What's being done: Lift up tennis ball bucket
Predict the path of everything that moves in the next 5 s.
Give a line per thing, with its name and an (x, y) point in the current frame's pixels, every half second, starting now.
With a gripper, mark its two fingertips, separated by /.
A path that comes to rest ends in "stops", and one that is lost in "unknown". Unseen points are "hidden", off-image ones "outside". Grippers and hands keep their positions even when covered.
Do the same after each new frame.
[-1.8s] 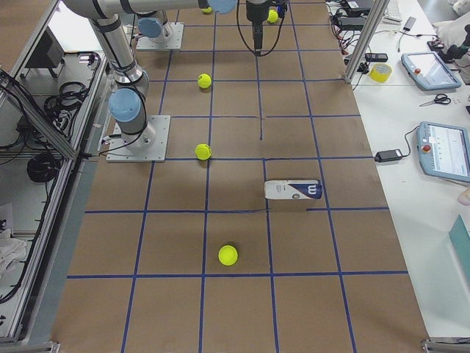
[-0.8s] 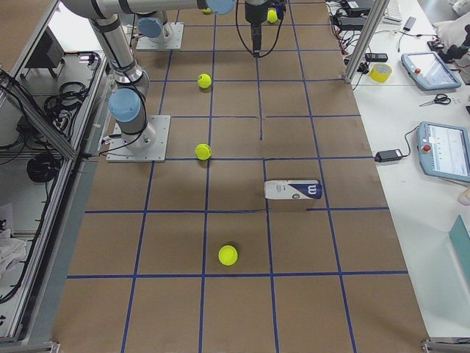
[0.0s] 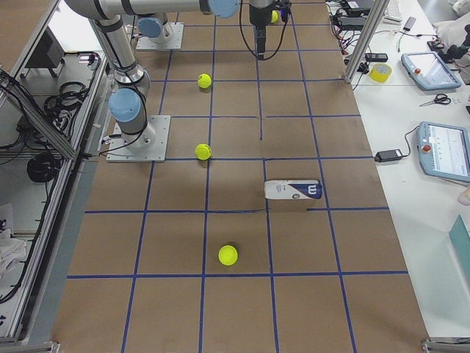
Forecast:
white and blue tennis ball can: (293, 190) (293, 190) (293, 190) (293, 190) (293, 190) (293, 190) (293, 190) (296, 180) (302, 162) (308, 145) (308, 110)
robot's right gripper: (260, 45)/(260, 59) (272, 67)/(270, 83) (280, 111)/(278, 128) (288, 147)/(288, 166) (291, 170)/(293, 188) (290, 180)/(293, 199) (289, 183)/(291, 202) (288, 185)/(291, 202) (291, 183)/(294, 196) (300, 150)/(307, 162) (306, 107)/(315, 115)

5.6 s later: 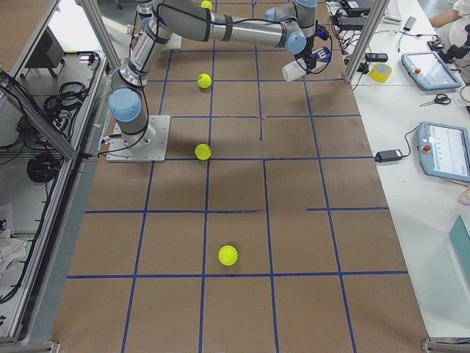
white and blue tennis ball can: (306, 64) (296, 59) (287, 55) (288, 55) (284, 53) (283, 55) (284, 59) stops
robot's right gripper: (300, 68)/(308, 75) (291, 56)/(296, 63) (282, 56)/(286, 64) (283, 59)/(290, 64) (279, 56)/(291, 57) (278, 60)/(289, 57) (279, 64)/(291, 60) (278, 66)/(293, 61) (279, 57)/(296, 52) (288, 42)/(307, 39) (294, 40)/(313, 42)

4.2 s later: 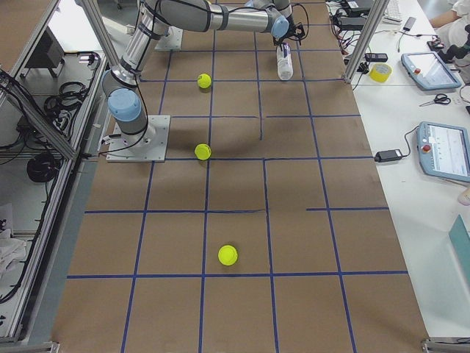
white and blue tennis ball can: (285, 61) (285, 61) (285, 61) (285, 61) (285, 61) (285, 61) (286, 63) (287, 64) (291, 59) (294, 48) (289, 44)
robot's left gripper: outside outside (268, 2)/(269, 5) (279, 23)/(281, 23) (283, 37)/(286, 34) (281, 45)/(285, 42) (281, 49)/(285, 45) (282, 52)/(284, 50) (286, 47)/(287, 47) (293, 32)/(294, 32) (288, 25)/(288, 25)
robot's right gripper: (282, 50)/(299, 45) (292, 40)/(311, 38) (292, 42)/(310, 46) (278, 46)/(292, 53) (271, 46)/(280, 55) (266, 40)/(269, 52) (262, 37)/(263, 51) (263, 33)/(262, 48) stops

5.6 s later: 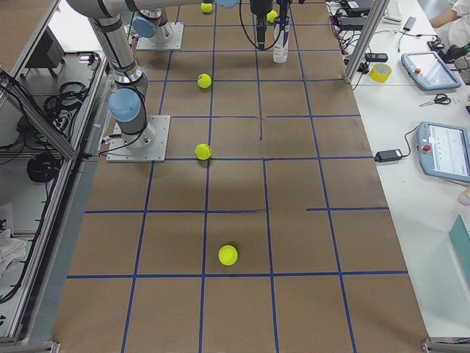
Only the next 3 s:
robot's left gripper: (281, 29)/(281, 29) (280, 33)/(280, 33) (279, 30)/(278, 36) (278, 13)/(277, 23) outside/(270, 2) outside outside

